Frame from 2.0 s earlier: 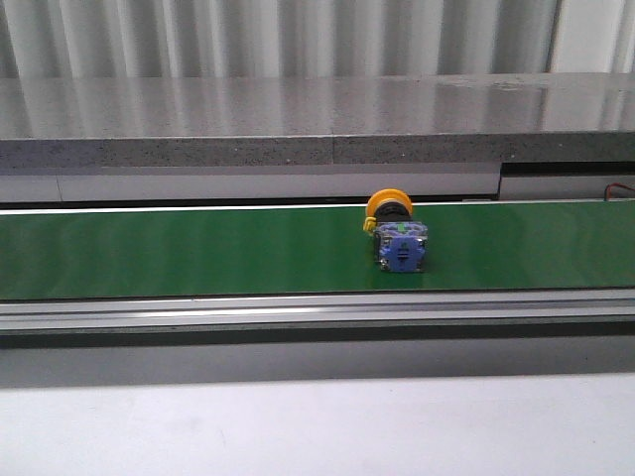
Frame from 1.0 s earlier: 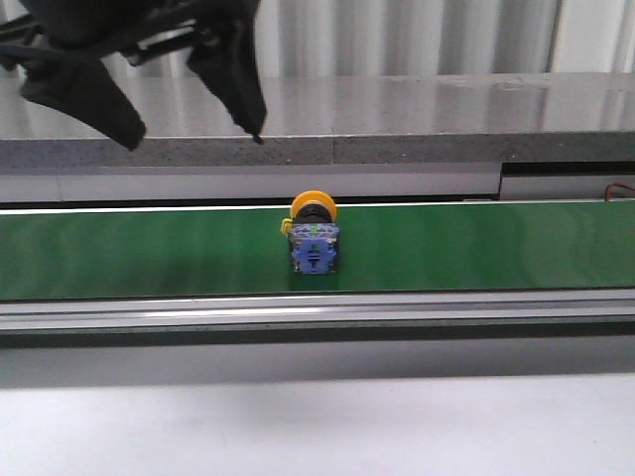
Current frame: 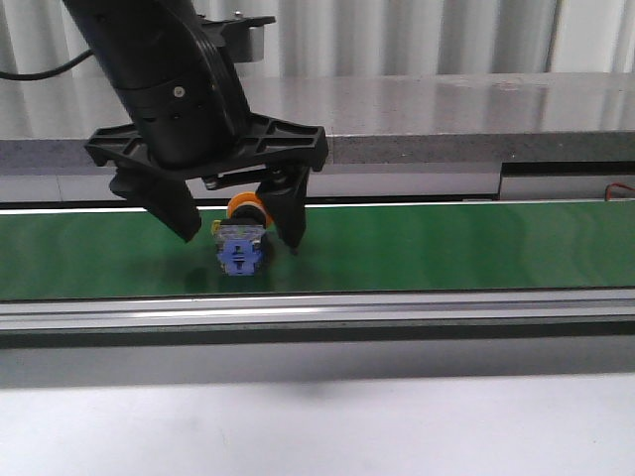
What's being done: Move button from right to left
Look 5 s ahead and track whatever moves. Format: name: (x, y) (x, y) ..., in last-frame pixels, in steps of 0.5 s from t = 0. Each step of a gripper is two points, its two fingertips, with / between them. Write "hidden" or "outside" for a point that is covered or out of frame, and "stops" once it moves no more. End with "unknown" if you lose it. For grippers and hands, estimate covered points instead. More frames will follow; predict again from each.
yellow push button with blue base: (243, 235) (212, 218) (142, 148) hidden hidden hidden hidden hidden hidden hidden hidden
robot's left gripper: (216, 264)/(294, 272) (206, 269)/(242, 277) (75, 152)/(115, 160) outside outside outside outside outside outside outside outside

